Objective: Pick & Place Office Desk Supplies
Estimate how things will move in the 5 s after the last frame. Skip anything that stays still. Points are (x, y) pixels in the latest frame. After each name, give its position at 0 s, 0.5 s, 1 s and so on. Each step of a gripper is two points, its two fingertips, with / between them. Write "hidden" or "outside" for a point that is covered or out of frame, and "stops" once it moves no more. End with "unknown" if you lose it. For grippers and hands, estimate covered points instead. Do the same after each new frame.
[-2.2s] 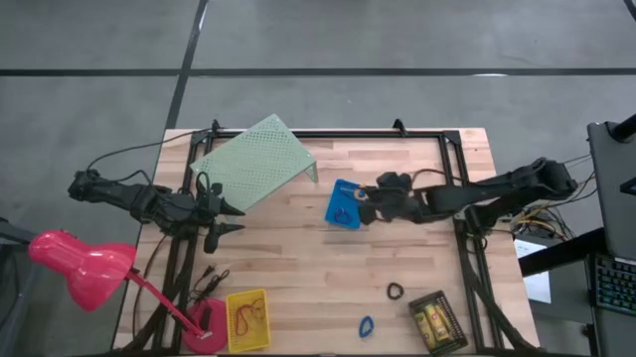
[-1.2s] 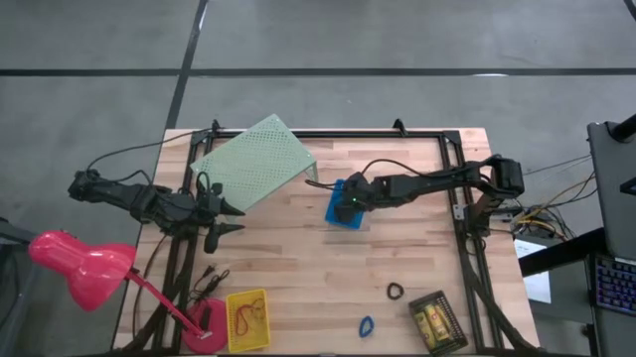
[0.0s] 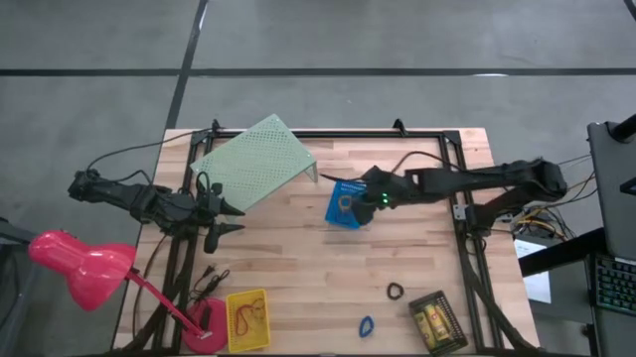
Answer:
black hair tie: (395, 291) (395, 291) (395, 291) (395, 291) (395, 291) (395, 291) (395, 291) (395, 291) (394, 289) (378, 248) (362, 205)
robot's right gripper: (353, 203)/(358, 199) (383, 245)/(386, 239) (405, 280)/(405, 272) (399, 288)/(400, 279) (396, 287)/(396, 279) (395, 288)/(394, 280) (393, 289)/(393, 281) (395, 284)/(395, 281) (394, 281)/(394, 281) (381, 250)/(381, 250) (367, 201)/(367, 201)

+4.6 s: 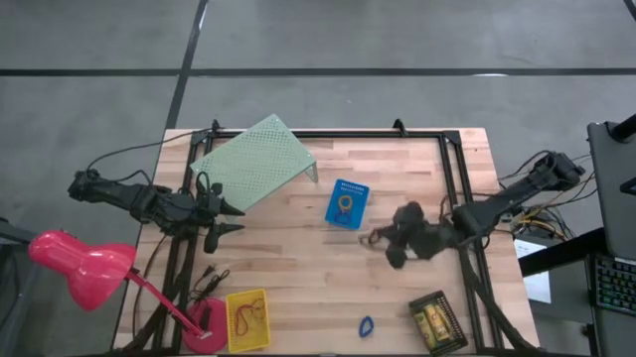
black hair tie: (374, 238) (359, 197) hidden hidden (343, 211) stops
robot's right gripper: (378, 235)/(379, 235) (365, 195)/(365, 195) (352, 201)/(352, 201) (348, 208)/(348, 208) (345, 208)/(350, 206) (345, 205)/(350, 202) (352, 224)/(355, 219) (371, 275)/(370, 269) (370, 301)/(368, 294) (363, 323)/(360, 316) (368, 318)/(365, 312)

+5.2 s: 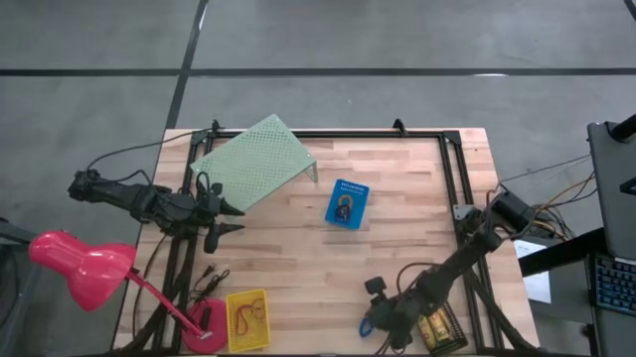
robot's right gripper: (369, 323)/(366, 316) (368, 323)/(365, 317) (364, 316)/(364, 316) (363, 314)/(363, 314) (367, 304)/(367, 304) (368, 309)/(366, 304) (366, 314)/(363, 306) (368, 320)/(364, 312) (369, 318)/(365, 309) stops

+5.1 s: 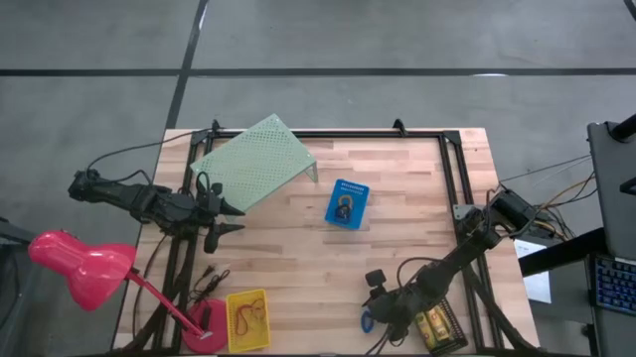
blue hair tie: (368, 321) (368, 321) (369, 324) (370, 325) (369, 323) (363, 311) (352, 282) (348, 230) (344, 207) hidden hidden
robot's right gripper: (366, 315)/(363, 307) (367, 314)/(364, 307) (370, 321)/(366, 315) (370, 321)/(366, 315) (365, 314)/(364, 312) (360, 307)/(359, 306) (349, 278)/(349, 276) (350, 225)/(350, 223) (353, 203)/(353, 202) (347, 209)/(348, 208) (346, 208)/(347, 208)

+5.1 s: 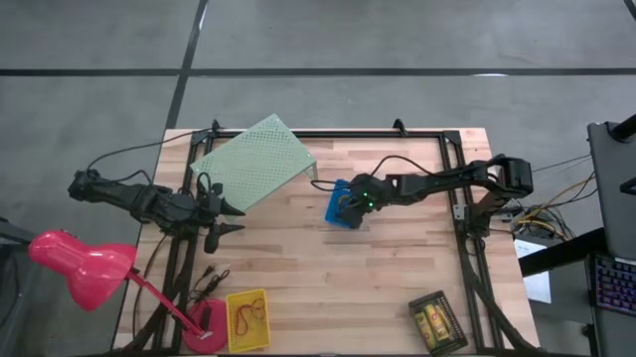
robot's right gripper: (346, 208)/(347, 208) (345, 209)/(349, 206) (345, 210)/(350, 206) (337, 202)/(341, 196) (335, 184)/(336, 182) (354, 172)/(354, 172) (367, 166)/(367, 166) (371, 174)/(371, 174) (363, 170)/(365, 169) (354, 185)/(358, 177) (353, 192)/(356, 184)

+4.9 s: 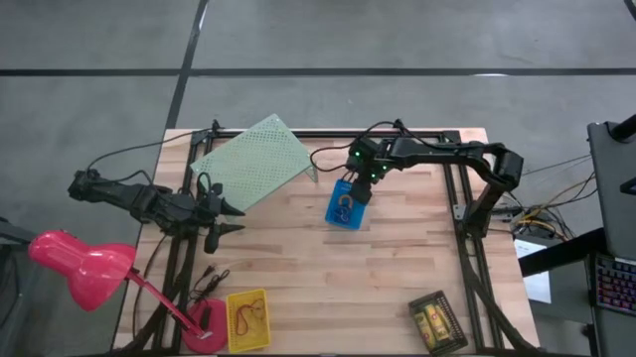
blue plastic basket: (347, 204) (347, 204) (346, 202) (352, 203) (352, 199) (350, 189) (340, 175) (317, 153) (294, 131) (285, 135) (283, 138)
tan hair tie: (345, 202) (345, 202) (345, 199) (349, 199) (347, 198) (347, 188) (339, 174) (318, 155) (298, 137) (293, 141) (292, 145)
black hair tie: (343, 211) (343, 211) (342, 209) (347, 208) (348, 207) (349, 197) (340, 183) (317, 163) (293, 144) (287, 147) (285, 150)
blue hair tie: (343, 213) (343, 213) (342, 211) (346, 212) (348, 211) (350, 201) (341, 186) (317, 166) (292, 146) (285, 149) (282, 151)
dark blue hair tie: (342, 216) (342, 216) (341, 214) (346, 216) (348, 215) (350, 205) (341, 190) (315, 169) (290, 148) (283, 151) (280, 153)
robot's right gripper: (353, 191)/(356, 184) (354, 194)/(356, 188) (356, 188)/(356, 188) (361, 187)/(361, 187) (352, 183)/(352, 183) (350, 168)/(350, 168) (340, 161)/(340, 161) (329, 153)/(329, 152) (306, 123)/(306, 123) (304, 125)/(304, 125) (305, 135)/(305, 135)

